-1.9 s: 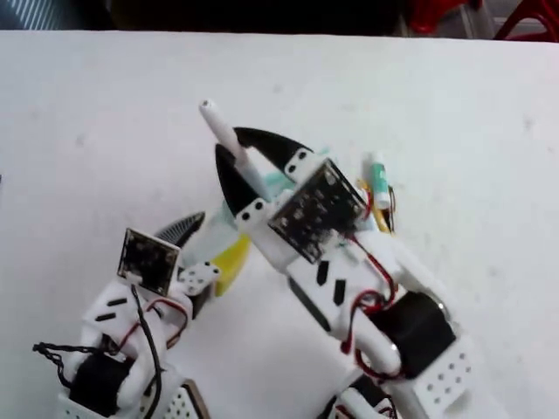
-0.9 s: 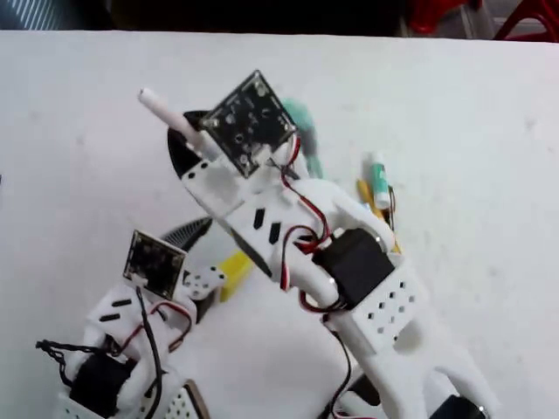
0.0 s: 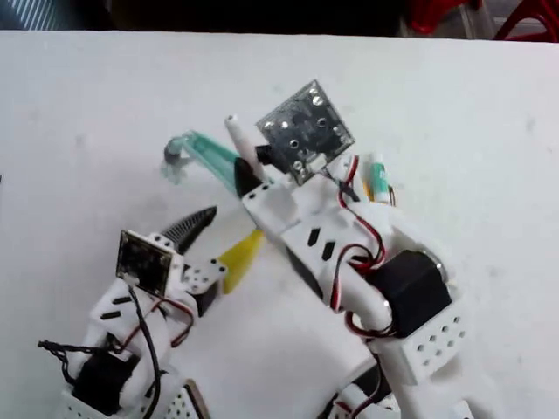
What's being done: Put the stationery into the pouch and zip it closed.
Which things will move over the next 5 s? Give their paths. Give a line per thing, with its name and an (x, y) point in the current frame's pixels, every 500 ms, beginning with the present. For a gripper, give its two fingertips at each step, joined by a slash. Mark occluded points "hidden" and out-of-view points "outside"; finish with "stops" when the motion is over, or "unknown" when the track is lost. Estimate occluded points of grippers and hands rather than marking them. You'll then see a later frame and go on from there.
teal mesh zipper pouch: (238, 197) (244, 199) (251, 200) (254, 199) (252, 198) (240, 201) (229, 199) (220, 194) (217, 187) (235, 178) (239, 179)
left gripper: (217, 207)/(261, 230) (219, 208)/(264, 230) (221, 210)/(267, 230) (221, 212)/(267, 233) (219, 213)/(265, 234) (215, 202)/(259, 225) (210, 198)/(253, 222) (205, 197)/(247, 222) (199, 197)/(237, 221) (198, 199)/(221, 214) (203, 200)/(229, 208)
right gripper: (238, 158)/(256, 148) (248, 163)/(265, 153) (259, 167)/(274, 158) (260, 165)/(275, 158) (252, 161)/(268, 155) (234, 165)/(249, 160) (225, 169)/(240, 163) (222, 173)/(238, 167) (219, 176)/(236, 170) (216, 174)/(245, 164) (239, 155)/(294, 123)

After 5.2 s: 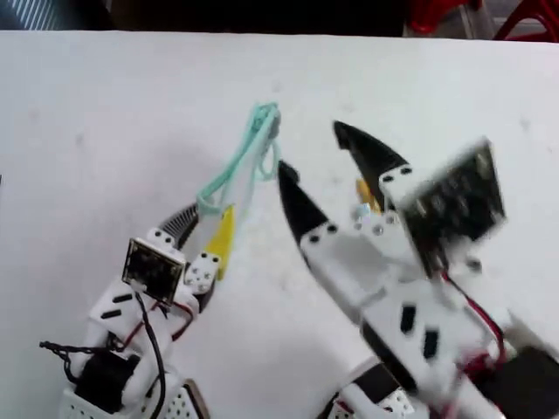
green and white glue stick: hidden hidden hidden hidden hidden hidden (379, 181) (379, 181) (379, 179) (381, 170) (396, 84)
left gripper: (204, 200)/(231, 205) (208, 193)/(235, 198) (210, 190)/(238, 194) (212, 187)/(240, 189) (214, 190)/(246, 195) (212, 201)/(251, 209) (206, 205)/(249, 211) stops
right gripper: (281, 161)/(335, 121) (368, 170)/(419, 163) (361, 177)/(409, 171) (355, 182)/(400, 177) (351, 185)/(396, 178) (353, 183)/(397, 177) (360, 178)/(400, 173) (361, 172)/(397, 170) (365, 169)/(390, 169) (370, 161)/(390, 161) (384, 77)/(408, 75)

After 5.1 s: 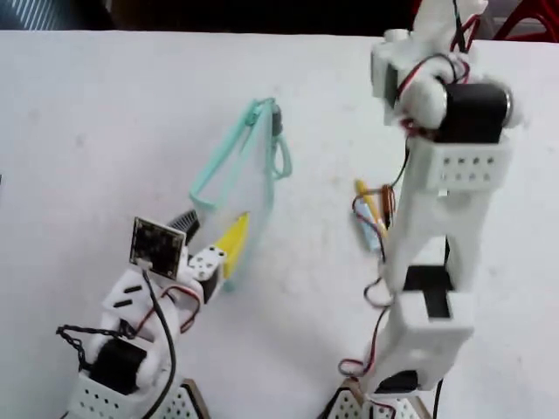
teal mesh zipper pouch: (240, 184) (240, 184) (242, 186) (255, 192) (250, 187) stops
green and white glue stick: (399, 63) (283, 98) (210, 119) (223, 143) (231, 152) hidden hidden hidden hidden hidden hidden
right gripper: (387, 57)/(412, 54) (262, 89)/(292, 77) (188, 112)/(216, 97) (204, 138)/(230, 123) (213, 146)/(239, 132) (222, 154)/(255, 133) (272, 134)/(318, 112) (335, 144)/(387, 132) (361, 202)/(406, 196) (357, 213)/(397, 205) (354, 219)/(391, 209)

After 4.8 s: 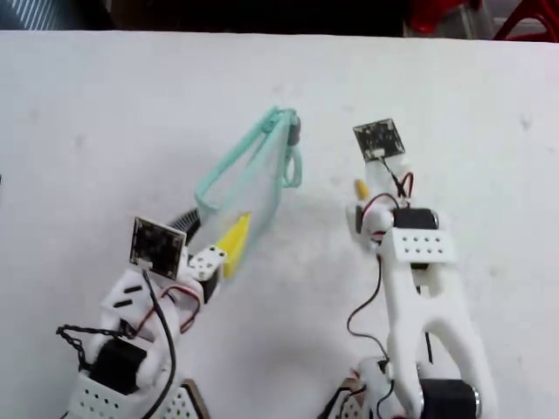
light blue rectangular eraser: (368, 226) (368, 226) (368, 226) (368, 226) (368, 226) (365, 222) (361, 214) (361, 214) (364, 212) (366, 210) (328, 176)
right gripper: (355, 217)/(393, 208) (352, 221)/(389, 211) (349, 225)/(385, 215) (353, 224)/(380, 215) (355, 223)/(376, 216) (353, 217)/(373, 211) (349, 207)/(368, 203) (350, 207)/(369, 203) (353, 205)/(371, 201) (355, 202)/(373, 198) (312, 166)/(335, 159)

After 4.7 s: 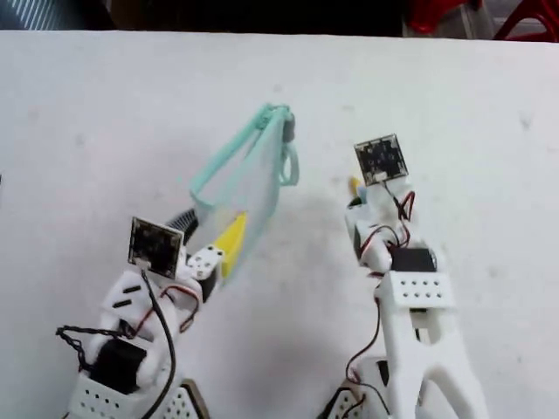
teal mesh zipper pouch: (243, 185) (252, 191) (256, 194) (256, 193) (254, 192) (253, 191) stops
light blue rectangular eraser: (367, 209) (301, 155) (252, 114) (255, 132) (240, 149) (246, 158) (252, 168) hidden hidden hidden hidden
left gripper: (203, 205)/(246, 212) (213, 208)/(255, 218) (218, 209)/(259, 221) stops
right gripper: (355, 200)/(374, 196) (284, 144)/(308, 135) (233, 104)/(257, 94) (237, 124)/(262, 113) (221, 142)/(245, 130) (225, 151)/(255, 132) (229, 159)/(264, 134) (308, 128)/(353, 116) (387, 98)/(442, 97) (390, 188)/(428, 191) (385, 202)/(418, 206)

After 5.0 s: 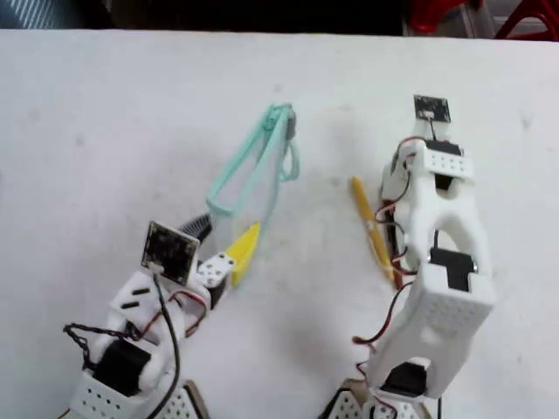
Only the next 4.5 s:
brown and black pen: (394, 237) (392, 238) (391, 238) (390, 238) (391, 239) (391, 239) (389, 239) (382, 242) (371, 243) (356, 248)
right gripper: (385, 202)/(418, 206) (384, 202)/(411, 205) (382, 203)/(404, 205) (381, 203)/(397, 204) (383, 202)/(399, 203) (384, 199)/(401, 200) (382, 193)/(399, 193) (373, 196)/(389, 195) (359, 196)/(376, 194) (336, 204)/(352, 200)

